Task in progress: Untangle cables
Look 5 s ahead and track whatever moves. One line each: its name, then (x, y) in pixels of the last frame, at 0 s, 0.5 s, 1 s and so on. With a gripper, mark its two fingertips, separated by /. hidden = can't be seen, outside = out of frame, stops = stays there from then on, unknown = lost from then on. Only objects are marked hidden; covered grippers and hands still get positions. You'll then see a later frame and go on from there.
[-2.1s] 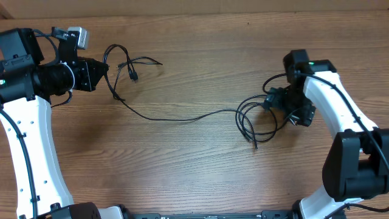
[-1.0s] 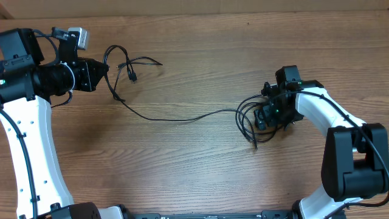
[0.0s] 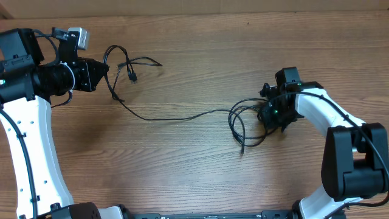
long black cable: (165, 109) (166, 102) (167, 100) (168, 102) (168, 102) (168, 102) (171, 102) (172, 91) (183, 71) (223, 72) (214, 78)
black cable with silver plug: (252, 124) (258, 100) (261, 91) (261, 91) (261, 91) (261, 91) (261, 91) (247, 79) (206, 65) (172, 112) (171, 123)
short black cable: (128, 68) (128, 68) (128, 69) (129, 71) (129, 71) (129, 71) (131, 71) (135, 71) (137, 69) (140, 68) (142, 69)
robot's left gripper: (108, 67)/(108, 67) (107, 68)/(107, 68) (108, 69)/(108, 69) (110, 71)/(110, 71) (110, 71)/(110, 71) (110, 71)/(110, 71) (115, 71)/(115, 71) stops
robot's right gripper: (266, 123)/(266, 123) (281, 46)/(281, 46) (316, 28)/(330, 26) (271, 61)/(304, 71) (253, 95)/(281, 102) (249, 116)/(276, 118) (253, 122)/(256, 122) (261, 105)/(262, 105) outside outside outside

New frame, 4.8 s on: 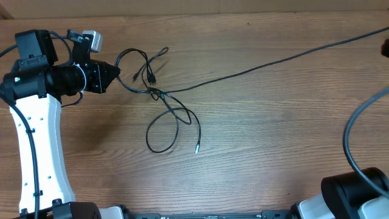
long black cable: (224, 72) (198, 85) (173, 99) (177, 100) (177, 100) (177, 100) (177, 100) (177, 92) (176, 99) stops
black cable with silver plug: (172, 122) (168, 124) (165, 125) (165, 125) (165, 125) (165, 125) (166, 125) (189, 101) (245, 33) (299, 63) (343, 87)
short black cable: (143, 69) (140, 70) (137, 72) stops
robot's right gripper: outside (338, 25)/(338, 25) (282, 67)/(288, 67) (235, 78)/(263, 75) (184, 119)/(202, 100) (160, 144)/(170, 121) (173, 132)/(173, 132) (228, 26)/(228, 26) outside outside outside

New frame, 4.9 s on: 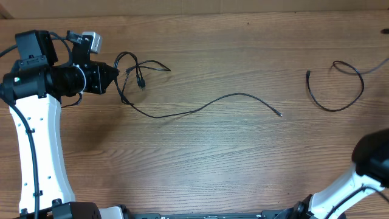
black cable with silver plug: (343, 86) (344, 88) (342, 86) (342, 86) (342, 86) (342, 86) (342, 86) (342, 86) (350, 82) (358, 77) (370, 72)
robot's right gripper: outside outside outside (385, 57)/outside (334, 52)/(360, 68) (317, 85)/(343, 101) (310, 101)/(336, 121) (313, 110)/(333, 132) (311, 104)/(331, 124) (340, 79)/(360, 98) (356, 78)/(379, 94)

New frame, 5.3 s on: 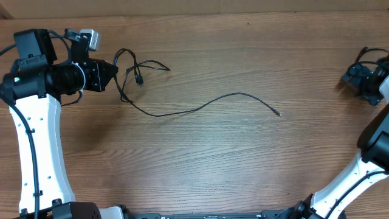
long black cable: (176, 97) (184, 99) (188, 106) (190, 112) (191, 116) (193, 118) (194, 119) (194, 120) stops
short black cable: (135, 71) (146, 72) (152, 83) (155, 93) (157, 100) (158, 102) (160, 105) (159, 105) (158, 105) (158, 106) (157, 110)
robot's left gripper: (117, 69)/(117, 69) (132, 69)/(132, 69) (138, 80)/(138, 80) (142, 93)/(142, 93) (142, 93)/(142, 93) (153, 100)/(153, 100) (155, 96)/(155, 96) (150, 96)/(150, 96) (149, 97)/(149, 97) (148, 97)/(148, 96) (145, 98)/(151, 94)
robot's right gripper: (345, 75)/(366, 92) (280, 57)/(297, 61) (200, 80)/(211, 67) (181, 81)/(186, 61) (168, 97)/(165, 73) (155, 107)/(152, 81) (154, 106)/(154, 81) (154, 99)/(155, 82) (154, 95)/(155, 81) (154, 91)/(155, 83) (155, 87)/(155, 87)

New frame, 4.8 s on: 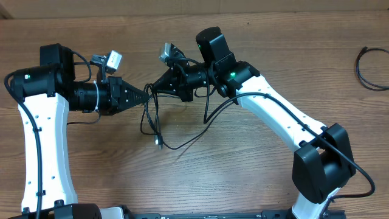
long black cable: (191, 122) (192, 122) (202, 112) (196, 116) (184, 125) (177, 129) (177, 129) (206, 97) (270, 77) (281, 88) (277, 90)
short black cable: (157, 110) (157, 110) (170, 94) (170, 97) (161, 106) (155, 109) (153, 109) (201, 62) hidden (258, 60) (259, 58)
robot's left gripper: (148, 96)/(148, 96) (140, 100)/(155, 92) (132, 97)/(152, 91) (133, 70)/(151, 88) (148, 69)/(157, 90) (143, 58)/(154, 74) (104, 63)/(130, 58) (123, 70)/(148, 70) (161, 70)/(182, 79) (226, 58)/(230, 83) (239, 75)/(238, 96)
robot's right gripper: (155, 87)/(155, 87) (155, 87)/(155, 87) (177, 69)/(177, 69) (183, 69)/(183, 69) (182, 73)/(182, 73) (175, 85)/(196, 74) (174, 103)/(181, 98) (201, 60)/(202, 60) outside (275, 15)/(275, 15) (266, 20)/(266, 20)

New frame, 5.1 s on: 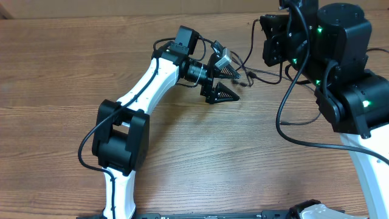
long black cable: (278, 89) (277, 91) (273, 95) (269, 98) (270, 99) (267, 97) (267, 97) (268, 97) (268, 94) (231, 82) (193, 71)
short black cable: (260, 58) (256, 71) (255, 80) (255, 84) (255, 85) (253, 83) (253, 84) (253, 85) (254, 86) (247, 79) (240, 72)
robot's left gripper: (240, 77)/(239, 98) (245, 80)/(244, 85) (219, 67)/(219, 67) (222, 69)/(232, 84) (224, 75)/(234, 93) (201, 76)/(216, 84) (207, 81)/(222, 67) (233, 88)/(245, 71) (241, 82)/(241, 82) (200, 60)/(200, 60) (129, 68)/(129, 68)
robot's right gripper: (263, 21)/(263, 21) (244, 35)/(244, 35) (257, 47)/(257, 47) (258, 46)/(258, 46) (258, 46)/(258, 46) (257, 46)/(257, 46) (257, 47)/(257, 47) (256, 50)/(256, 50) (257, 51)/(257, 51) (257, 52)/(257, 52) (260, 54)/(260, 54)

